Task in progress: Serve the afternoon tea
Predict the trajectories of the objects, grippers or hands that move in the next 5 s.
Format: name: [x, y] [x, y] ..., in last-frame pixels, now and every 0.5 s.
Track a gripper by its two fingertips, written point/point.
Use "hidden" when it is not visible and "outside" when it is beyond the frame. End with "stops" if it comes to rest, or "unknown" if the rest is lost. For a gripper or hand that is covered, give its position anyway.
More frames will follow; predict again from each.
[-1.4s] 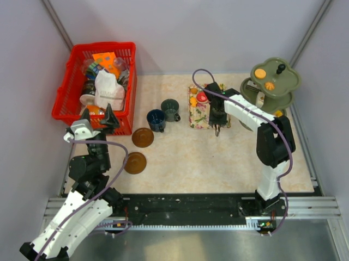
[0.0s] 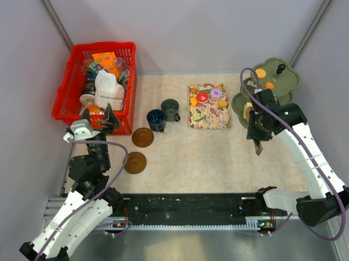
metal tongs: [254, 131] [260, 127] [266, 124] [271, 120] [270, 120] [271, 121] [269, 123] [263, 126] [256, 129] [236, 132] [217, 121]
yellow cake slice: [248, 110] hidden hidden hidden hidden hidden [271, 103] hidden hidden [272, 103] [272, 103]
robot's right gripper: [249, 138]/[255, 139] [264, 140]/[269, 142] [267, 133]/[272, 135] [268, 125]/[273, 126] [266, 126]/[271, 128] [265, 125]/[274, 128] [269, 129]/[278, 132] [271, 131]/[281, 135] [254, 133]/[263, 135] [233, 139]/[242, 140] [214, 131]/[223, 131]

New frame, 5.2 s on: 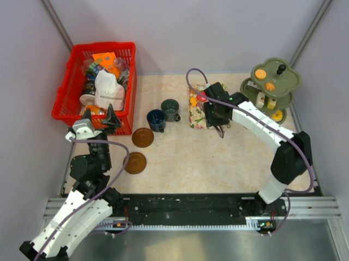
metal tongs: [211, 117] [210, 110] [210, 103] [215, 100] [219, 99] [220, 100] [220, 104] [220, 108] [222, 113] [224, 108] [223, 103]
robot's right gripper: [210, 126]/[218, 124] [206, 115]/[214, 114] [206, 112]/[213, 110] [217, 108]/[224, 106] [218, 108]/[225, 107] [219, 108]/[225, 107] [220, 114]/[226, 112] [221, 114]/[224, 113] [222, 125]/[226, 124] [222, 118]/[228, 116] [218, 113]/[225, 112]

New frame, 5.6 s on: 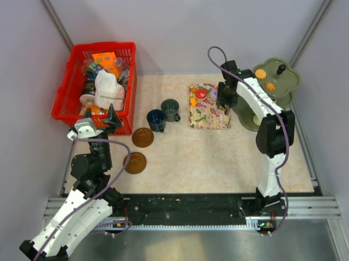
metal tongs: [222, 99] [221, 100] [222, 101] [223, 102] [219, 103] [212, 105] [209, 105] [210, 108] [211, 110] stops
purple-iced cream donut: [215, 94] [214, 94] [212, 94] [211, 98] hidden hidden hidden hidden hidden hidden [207, 105]
robot's left gripper: [90, 108]/[111, 104] [90, 108]/[111, 104] [90, 108]/[111, 104] [90, 108]/[111, 104] [90, 108]/[111, 104] [90, 108]/[111, 104] [90, 108]/[111, 104] [90, 108]/[111, 104] [90, 108]/[111, 104] [90, 108]/[111, 104] [109, 89]/[129, 87]
robot's right gripper: [218, 108]/[226, 109] [217, 111]/[223, 112] [219, 110]/[222, 111] [223, 112]/[226, 113] [215, 112]/[223, 110] [214, 116]/[220, 113] [211, 115]/[217, 112] [211, 117]/[217, 113] [214, 118]/[217, 116] [216, 121]/[219, 119] [213, 116]/[217, 115]

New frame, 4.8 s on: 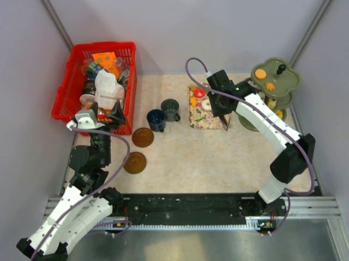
metal tongs: [216, 110] [208, 112] [200, 114] [196, 115] [194, 116] [193, 117] [191, 118] stops
robot's left gripper: [97, 103]/[118, 100] [142, 92]/[157, 88] [173, 104]/[182, 94] [177, 104]/[184, 94] [174, 103]/[182, 93] [177, 102]/[181, 95] [175, 103]/[179, 96] stops
robot's right gripper: [216, 115]/[220, 114] [206, 119]/[210, 118] [196, 121]/[200, 120] [192, 123]/[196, 121] [191, 122]/[195, 120] [190, 124]/[194, 122] [189, 126]/[194, 123] [185, 126]/[191, 122] stops

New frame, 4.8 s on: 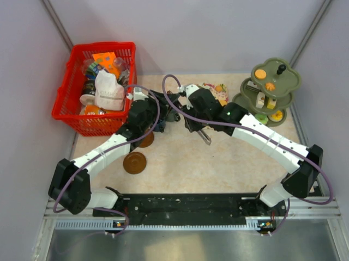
metal tongs: [189, 118] [189, 119] [189, 119] [198, 123] [216, 120] [212, 123] [215, 121] [214, 120] stops
robot's left gripper: [175, 101]/[177, 94] [175, 103]/[177, 96] [175, 103]/[177, 97] [138, 84]/[145, 76] [98, 90]/[115, 84] [90, 99]/[108, 93] [88, 100]/[106, 94] stops
robot's right gripper: [186, 125]/[190, 123] [185, 124]/[190, 122] [185, 125]/[188, 123] [195, 128]/[198, 126] [212, 125]/[215, 124] [206, 128]/[211, 129] [208, 125]/[213, 128] [206, 119]/[210, 123] [207, 118]/[211, 124] stops

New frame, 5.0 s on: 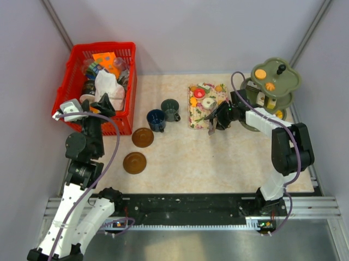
metal tongs: [213, 118] [212, 114] [212, 114] [212, 113] [212, 114] [212, 115] [215, 119] [224, 121] [228, 125] [225, 128] [223, 131]
purple-iced cream donut: [208, 103] [207, 102] [206, 102] [206, 102] [207, 102] [208, 101] [211, 103] [217, 100] hidden hidden [220, 110]
robot's left gripper: [87, 100]/[105, 94] [87, 100]/[105, 94] [87, 100]/[105, 94] [87, 100]/[105, 94] [88, 100]/[105, 94] [88, 100]/[105, 94] [88, 100]/[105, 94] [97, 97]/[115, 93] [111, 93]/[128, 91] [104, 96]/[122, 93] [103, 96]/[120, 93]
robot's right gripper: [205, 120]/[210, 126] [205, 115]/[209, 121] [205, 115]/[210, 121] [206, 114]/[210, 120] [205, 115]/[209, 121] [205, 117]/[208, 121] [208, 121]/[209, 123] [219, 124]/[221, 125] [227, 130]/[231, 129] [234, 130]/[237, 130] [227, 134]/[230, 132]

